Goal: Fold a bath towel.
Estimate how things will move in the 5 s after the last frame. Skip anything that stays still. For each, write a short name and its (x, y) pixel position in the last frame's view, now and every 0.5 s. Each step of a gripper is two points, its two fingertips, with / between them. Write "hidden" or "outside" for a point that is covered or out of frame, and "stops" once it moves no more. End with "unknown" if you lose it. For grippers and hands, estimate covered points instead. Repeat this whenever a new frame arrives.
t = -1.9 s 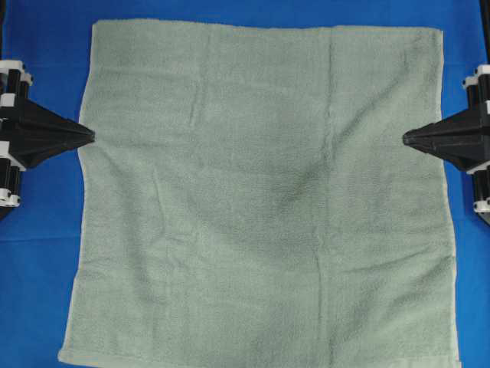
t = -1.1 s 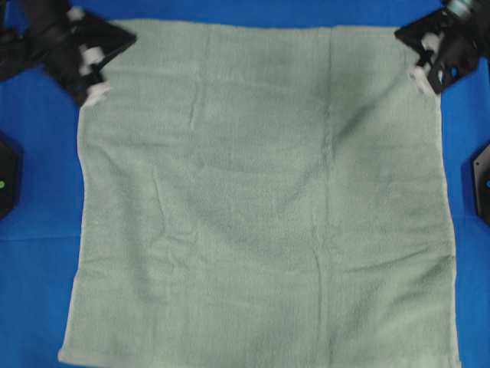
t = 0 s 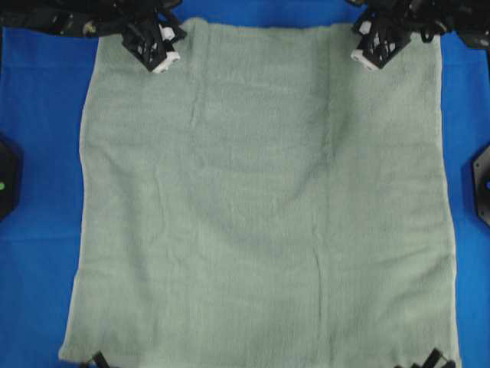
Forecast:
pale green bath towel: (264, 198) (264, 167) (264, 151) (262, 197) (261, 218) (260, 228) (260, 228) (260, 229) (260, 231) (260, 231) (259, 221)
robot's left gripper: (171, 23)/(177, 34) outside outside (124, 155)/(125, 163) (116, 283)/(116, 291) (114, 308)/(114, 316) (112, 289)/(108, 340) (130, 186)/(126, 234) (145, 134)/(145, 176) (144, 135)/(146, 161) (121, 140)/(122, 152)
robot's right gripper: (360, 33)/(367, 21) outside outside (404, 188)/(408, 172) (380, 312)/(384, 297) (367, 327)/(373, 313) (371, 326)/(392, 283) (387, 202)/(418, 162) (390, 159)/(415, 127) (383, 160)/(403, 130) (386, 138)/(397, 124)

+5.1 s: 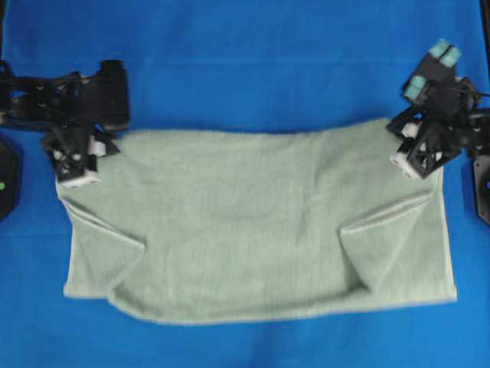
pale green bath towel: (259, 219) (250, 178) (241, 172) (277, 187) (337, 223) (282, 187) (253, 175) (242, 177) stops
robot's left gripper: (117, 136)/(119, 148) (80, 143)/(81, 156) (96, 226)/(92, 241) (167, 313)/(161, 332) (219, 341)/(214, 360) (146, 230)/(149, 240) (110, 201)/(115, 209) (101, 186)/(117, 219) (74, 164)/(89, 193) (76, 159)/(95, 186) (78, 160)/(97, 186)
robot's right gripper: (387, 129)/(398, 114) (417, 120)/(427, 100) (429, 23)/(448, 5) outside (421, 27)/(441, 9) outside outside (266, 8)/outside (341, 21)/outside (342, 42)/(370, 12) (341, 44)/(359, 22)

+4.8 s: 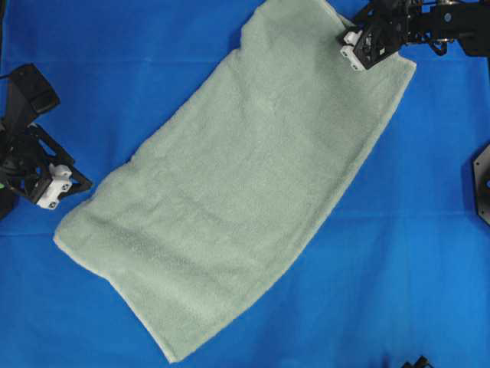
pale green bath towel: (240, 176) (241, 176) (234, 183) (218, 199) (212, 205) (212, 205) (212, 205) (212, 205) (212, 205) (213, 205) (220, 192)
robot's left gripper: (78, 159)/(97, 186) (78, 159)/(97, 185) (78, 157)/(97, 183) (80, 155)/(96, 184) (81, 155)/(96, 183) (86, 151)/(99, 183) (91, 187)/(74, 237) (105, 251)/(74, 284) (147, 276)/(113, 304) (140, 275)/(129, 285) (149, 256)/(141, 264)
robot's right gripper: (339, 47)/(365, 16) (346, 40)/(357, 27) (333, 41)/(345, 25) (255, 145)/(264, 127) (237, 163)/(245, 146) (234, 195)/(253, 154) (255, 181)/(277, 131) (272, 163)/(297, 116) (275, 161)/(300, 115) (276, 170)/(299, 122) (294, 170)/(316, 122)

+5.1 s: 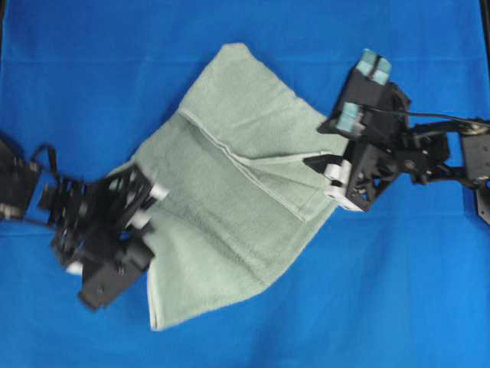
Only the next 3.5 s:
pale green bath towel: (222, 188) (253, 148) (260, 140) (260, 136) stops
robot's left gripper: (161, 232)/(153, 240) (273, 101)/(266, 109) (308, 88)/(302, 96) (333, 62)/(304, 105) (300, 19)/(276, 72) (202, 84)/(194, 148) (110, 98)/(105, 164) (73, 111)/(68, 172)
robot's right gripper: (302, 168)/(324, 121) (344, 155)/(367, 109) (357, 153)/(381, 107) (360, 152)/(383, 105) (364, 149)/(388, 101) (361, 142)/(381, 89) (388, 140)/(400, 81) (407, 146)/(417, 90)

